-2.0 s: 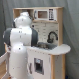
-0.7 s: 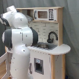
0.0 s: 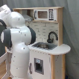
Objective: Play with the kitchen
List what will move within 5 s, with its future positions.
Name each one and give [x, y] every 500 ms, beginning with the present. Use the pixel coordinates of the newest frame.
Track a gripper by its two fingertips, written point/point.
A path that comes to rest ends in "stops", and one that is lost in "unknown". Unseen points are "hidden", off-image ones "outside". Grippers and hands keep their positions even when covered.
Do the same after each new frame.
robot gripper: [12, 35]/[20, 32] [9, 37]/[16, 34] [7, 39]/[13, 36] [5, 41]/[11, 38] [2, 43]/[9, 39] outside outside outside outside outside outside

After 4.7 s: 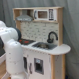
robot gripper: outside [6, 47]/[12, 47] [9, 48]/[15, 48] [12, 49]/[19, 49] [15, 51]/[21, 52] [17, 52]/[23, 53] [17, 53]/[23, 54] [17, 54]/[23, 55] [17, 54]/[23, 55] stops

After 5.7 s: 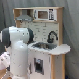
robot gripper: [17, 52]/[23, 54] [17, 52]/[23, 54] [17, 52]/[23, 53] [17, 52]/[22, 53] [17, 52]/[22, 53] [17, 52]/[22, 53] [18, 52]/[22, 53] [19, 52]/[22, 53] stops

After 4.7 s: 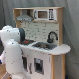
robot gripper: [20, 51]/[22, 53] [20, 52]/[22, 53] [20, 52]/[22, 53] [20, 52]/[22, 52] [20, 53]/[22, 52] [20, 53]/[22, 51] [20, 53]/[22, 51] [19, 54]/[21, 51] [16, 53]/[20, 50] [14, 53]/[19, 50] [13, 52]/[18, 49]

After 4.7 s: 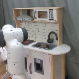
robot gripper: [14, 52]/[19, 49] [12, 51]/[18, 49] [11, 50]/[17, 48] [10, 49]/[15, 47] [7, 47]/[13, 46] [3, 46]/[9, 45] outside outside outside outside outside

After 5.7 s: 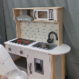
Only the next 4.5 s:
white oven door with window: [2, 68] [2, 68] [2, 68] [2, 68] [2, 68] [2, 68] [2, 68] [3, 68] [5, 69] [11, 68]
robot gripper: outside outside outside outside outside outside outside [0, 70]/[2, 71] [2, 70]/[4, 71] [7, 69]/[10, 70]

